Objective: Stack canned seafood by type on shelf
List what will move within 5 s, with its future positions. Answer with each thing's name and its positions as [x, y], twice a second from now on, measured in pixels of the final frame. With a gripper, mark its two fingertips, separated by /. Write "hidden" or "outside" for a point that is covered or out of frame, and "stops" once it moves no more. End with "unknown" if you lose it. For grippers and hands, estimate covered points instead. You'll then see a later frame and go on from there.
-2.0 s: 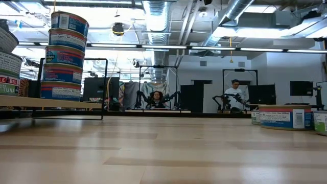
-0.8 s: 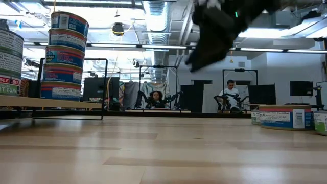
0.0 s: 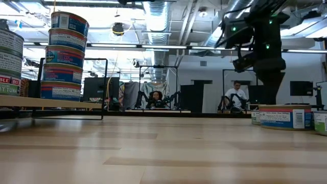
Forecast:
blue and orange salmon can: [285, 118] [285, 118] [282, 118] [239, 117] [196, 116] [162, 114] [169, 111] [176, 107] [178, 106] [172, 106] [163, 106]
robot's left gripper: outside outside outside outside [156, 8]/outside [150, 19]/[151, 7] [149, 22]/[150, 10] [148, 28]/[148, 16] [146, 29]/[146, 18] [142, 34]/[140, 26] [139, 37]/[137, 29]
robot's right gripper: [272, 102]/[272, 100] [293, 101]/[283, 100] [293, 112]/[276, 108] [215, 91]/[209, 88] [182, 86]/[182, 93] [180, 110]/[180, 112] [201, 123]/[200, 121] [200, 74]/[196, 76] [200, 83]/[195, 86] [190, 93]/[191, 92] [164, 73]/[167, 74]

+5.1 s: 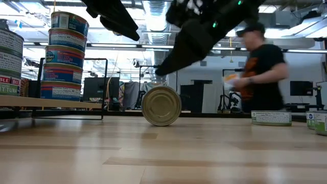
blue and orange salmon can: [161, 106] [164, 102] [167, 98] [161, 51] [153, 26] [150, 23] [135, 15] [102, 1] [81, 1] [76, 3] [73, 4]
robot's left gripper: [139, 38]/[137, 29] [137, 40]/[134, 33] [136, 40]/[134, 33] [144, 32]/[145, 27] [149, 26]/[148, 23] [148, 26]/[147, 28] [136, 7]/[136, 11] outside outside outside/[63, 2] [75, 8]/[67, 16]
robot's right gripper: [158, 74]/[161, 75] [158, 95]/[161, 92] [168, 106]/[168, 103] [161, 43]/[161, 43] [152, 25]/[154, 25] [151, 22]/[153, 23] outside [180, 4]/[182, 14] [188, 0]/[197, 13] [175, 2]/[187, 16] outside/[185, 8]

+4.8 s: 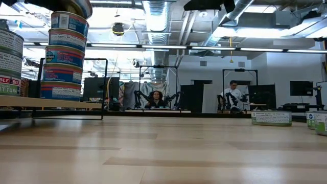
blue and orange salmon can: [73, 4] [73, 5] [70, 5] [68, 5] stops
robot's left gripper: [75, 4]/[67, 12] [75, 9]/[67, 17] [75, 10]/[61, 20] [72, 7]/[54, 13] [74, 4]/[56, 12] outside/[51, 5] outside outside outside outside outside
robot's right gripper: outside/[186, 10] outside/[185, 9] outside/[185, 9] outside/[185, 9] outside/[185, 9] outside/[185, 9] [175, 6]/[187, 22] [198, 64]/[205, 68] [239, 59]/[240, 63] [275, 80]/[268, 79] [285, 104]/[282, 97]

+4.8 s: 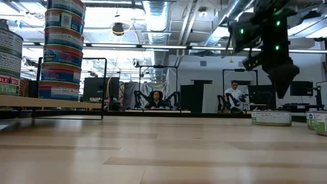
green and white tuna can: [271, 118] [263, 120] [258, 121] [259, 122] [251, 121] [224, 121] [212, 122] [211, 122] [211, 122] [214, 122] [227, 123]
robot's left gripper: outside outside outside outside [161, 4]/outside [167, 30]/[163, 17] [171, 54]/[175, 46] [173, 56]/[180, 46] [173, 56]/[179, 46] stops
robot's right gripper: [282, 97]/[278, 90] [275, 116]/[272, 110] [236, 85]/[229, 88] [274, 99]/[257, 99] [283, 103]/[274, 95] [249, 106]/[244, 103] [238, 82]/[227, 88] [239, 113]/[230, 110] [231, 94]/[224, 94] [235, 116]/[231, 114] [258, 126]/[247, 122]

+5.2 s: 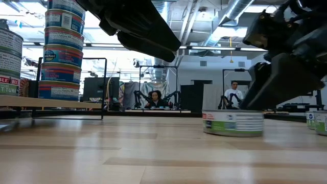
green and white tuna can: [232, 123] [234, 123] [235, 123] [224, 123] [203, 122] [203, 122] [201, 122] [229, 107] [240, 105] [236, 105] [214, 104]
robot's left gripper: [173, 58]/[177, 48] [173, 58]/[177, 48] [174, 58]/[178, 49] [172, 60]/[175, 51] [166, 59]/[169, 51] [153, 60]/[156, 52] [151, 62]/[154, 55] [151, 63]/[153, 55] [164, 57]/[169, 43] [186, 48]/[192, 33] [184, 48]/[188, 36]
robot's right gripper: [258, 118]/[247, 115] [277, 101]/[265, 101] [251, 96]/[250, 100] [261, 123]/[258, 124] [233, 100]/[231, 103] [216, 101]/[219, 108] [220, 112]/[222, 116] [237, 130]/[237, 130] [249, 109]/[249, 109] [270, 86]/[266, 87] [243, 108]/[236, 110]

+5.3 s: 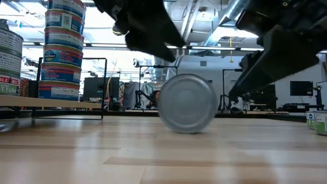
green and white tuna can: [188, 104] [168, 103] [184, 104] [181, 104] [173, 104] [174, 104] [175, 94] [157, 59] hidden hidden hidden
robot's left gripper: [175, 58]/[182, 46] [175, 59]/[175, 53] [179, 59]/[174, 54] [195, 56]/[191, 50] [195, 81]/[184, 83] [178, 91]/[165, 91] [171, 98]/[164, 99] [133, 49]/[124, 41] outside outside outside
robot's right gripper: [239, 90]/[230, 96] [235, 81]/[227, 85] [236, 79]/[228, 84] [224, 103]/[218, 104] [233, 97]/[224, 99] [242, 97]/[230, 99] [251, 84]/[237, 88] [259, 74]/[244, 79] [261, 79]/[245, 81] [253, 61]/[240, 66] [231, 17]/[224, 27]

